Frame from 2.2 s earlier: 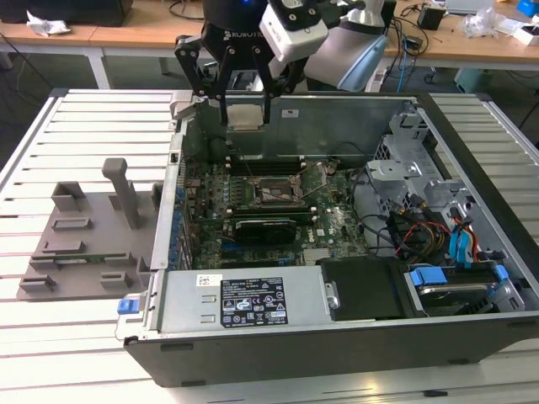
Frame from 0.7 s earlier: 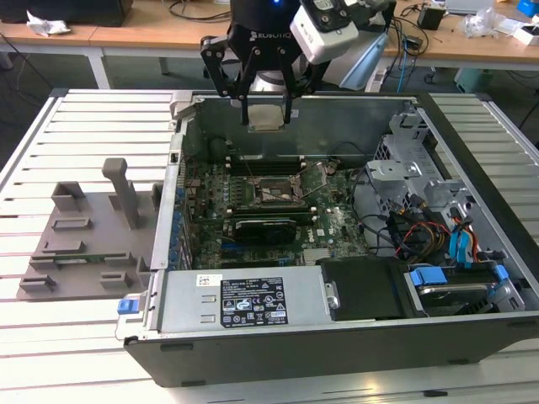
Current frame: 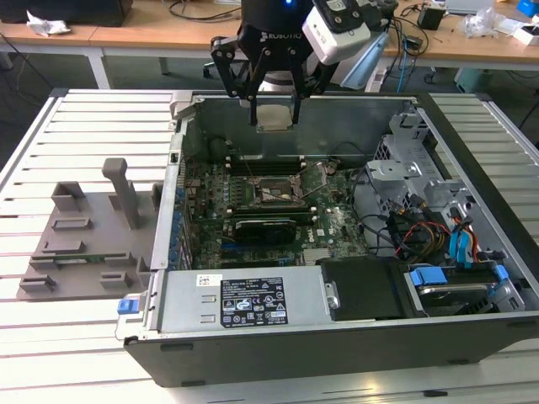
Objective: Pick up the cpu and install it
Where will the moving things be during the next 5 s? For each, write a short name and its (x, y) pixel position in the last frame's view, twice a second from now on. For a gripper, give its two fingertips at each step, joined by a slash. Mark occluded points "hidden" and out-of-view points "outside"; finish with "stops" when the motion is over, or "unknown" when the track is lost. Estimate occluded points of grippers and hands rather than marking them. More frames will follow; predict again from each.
silver square CPU chip: (275, 118) (280, 118) (286, 119) (291, 119) (296, 119) (301, 120) (305, 120) (309, 120) (312, 120) (315, 120) (317, 121)
gripper: (291, 123)/(256, 125) (297, 123)/(263, 125) (302, 123)/(268, 125) (306, 123)/(273, 125) (311, 124)/(277, 125) (315, 124)/(282, 125) (320, 124)/(286, 126) (323, 124)/(290, 126) (326, 125)/(293, 126) stops

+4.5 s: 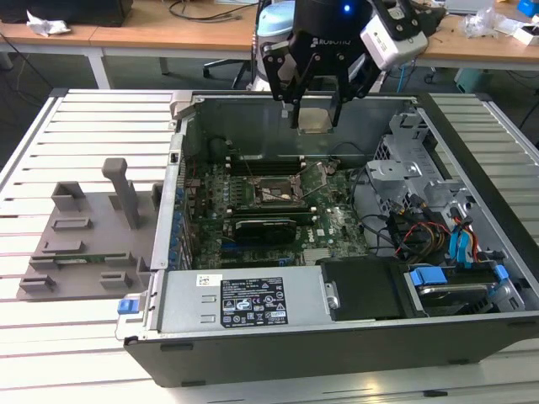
silver square CPU chip: (315, 120) (317, 121) (318, 123) (319, 126) (318, 129) (317, 132) (317, 136) (316, 139) (315, 141) (315, 143) (314, 146)
gripper: (329, 125)/(296, 127) (330, 125)/(297, 127) (333, 126)/(300, 128) (332, 131)/(300, 132) (331, 135)/(299, 136) (330, 137)/(299, 139) (330, 140)/(298, 141) (329, 142)/(298, 144) (328, 144)/(297, 146) (328, 146)/(297, 148) (327, 149)/(297, 150)

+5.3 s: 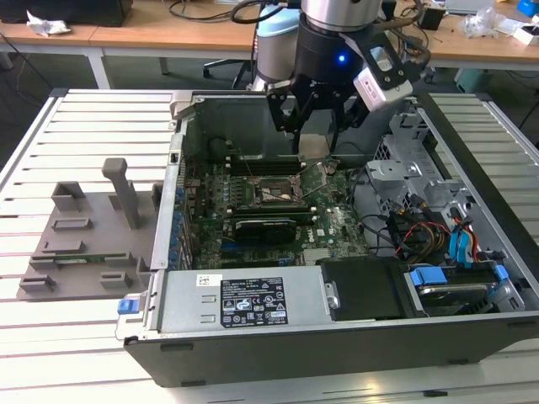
silver square CPU chip: (313, 147) (313, 149) (311, 157) (310, 161) (310, 162) (309, 164) (309, 165) (309, 167) (308, 169) stops
gripper: (327, 150)/(296, 152) (327, 152)/(296, 153) (326, 155)/(296, 157) (324, 164)/(294, 166) (323, 165)/(294, 167) (323, 166)/(294, 168) (322, 168)/(294, 170) (322, 169)/(293, 171) (322, 172)/(293, 174) stops

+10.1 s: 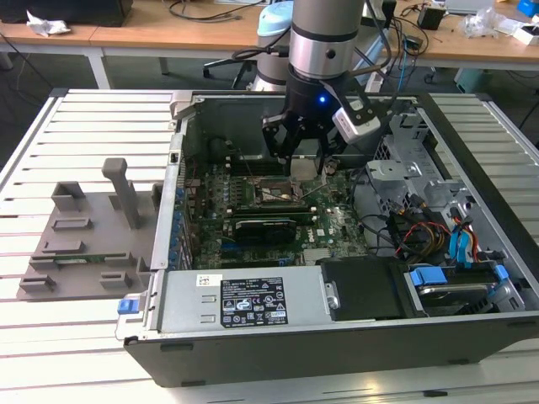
silver square CPU chip: (303, 170) (303, 170) (303, 170) (302, 169) (300, 168) (299, 167) (298, 166) (295, 166) (293, 165) (291, 165) (288, 165)
gripper: (316, 172)/(289, 174) (315, 173)/(289, 175) (315, 173)/(289, 175) (315, 173)/(289, 175) (314, 173)/(287, 175) (312, 171)/(286, 172) (310, 170)/(283, 171) (308, 169)/(282, 171) (305, 168)/(279, 169) (302, 167)/(276, 169) (300, 168)/(274, 169)

